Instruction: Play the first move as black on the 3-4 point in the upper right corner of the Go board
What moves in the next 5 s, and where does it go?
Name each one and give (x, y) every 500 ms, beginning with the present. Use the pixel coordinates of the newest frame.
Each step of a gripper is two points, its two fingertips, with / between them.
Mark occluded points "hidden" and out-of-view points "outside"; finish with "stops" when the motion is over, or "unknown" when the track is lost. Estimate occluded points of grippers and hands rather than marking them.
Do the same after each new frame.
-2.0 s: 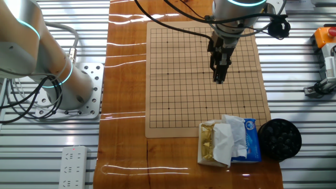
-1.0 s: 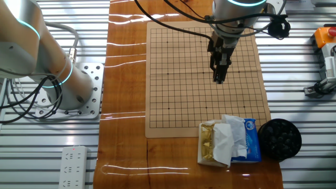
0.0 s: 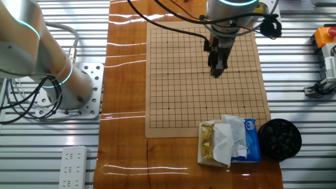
gripper: (213, 63)/(214, 77) (213, 69)/(213, 71) (214, 70)/(214, 70) (214, 70)/(214, 70) (220, 71)/(220, 71) (227, 78)/(227, 78) (239, 91)/(239, 91) (254, 100)/(254, 100) (264, 108)/(264, 108) (276, 116)/(276, 116) (281, 128)/(281, 128)

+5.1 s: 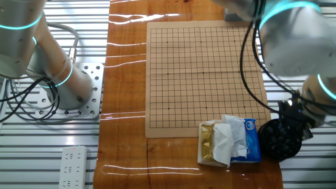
gripper: (282, 131)/(282, 131) (286, 132)/(286, 132) (286, 132)/(286, 132) (286, 132)/(286, 132) (286, 132)/(286, 132) (285, 132)/(285, 132) (286, 133)/(286, 133) (285, 136)/(285, 136) (284, 141)/(284, 141) (284, 147)/(284, 147) (284, 148)/(284, 148)

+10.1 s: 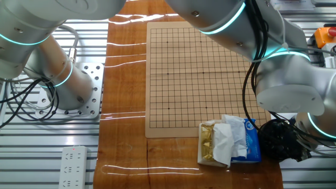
gripper: (282, 147)/(285, 153) (281, 144)/(284, 150) (280, 141)/(284, 150) (281, 146)/(284, 151) (281, 146)/(284, 152) (281, 146)/(284, 152) (281, 146)/(284, 152) (282, 149)/(283, 150) (283, 148)/(284, 149) (286, 145)/(286, 146) (287, 143)/(288, 144)

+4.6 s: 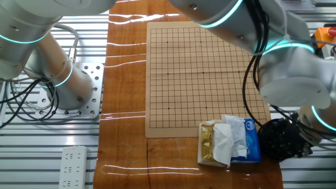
black Go stone: (282, 142) (284, 141) (285, 140) (283, 129) (267, 108) (248, 85) stops
gripper: (286, 145)/(286, 146) (287, 143)/(288, 144) (287, 143)/(287, 144) (284, 131)/(284, 132) (266, 103)/(266, 104) (251, 86)/(251, 87) stops

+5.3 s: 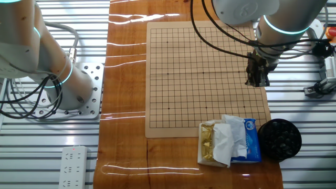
black Go stone: (246, 83) (250, 76) (252, 57) (248, 42) (244, 38) (239, 35) (237, 35) (234, 34) stops
gripper: (250, 85)/(250, 86) (253, 77)/(253, 78) (257, 57)/(257, 58) (250, 45)/(250, 46) (245, 42)/(246, 43) (239, 39)/(239, 40) (236, 39)/(236, 40) stops

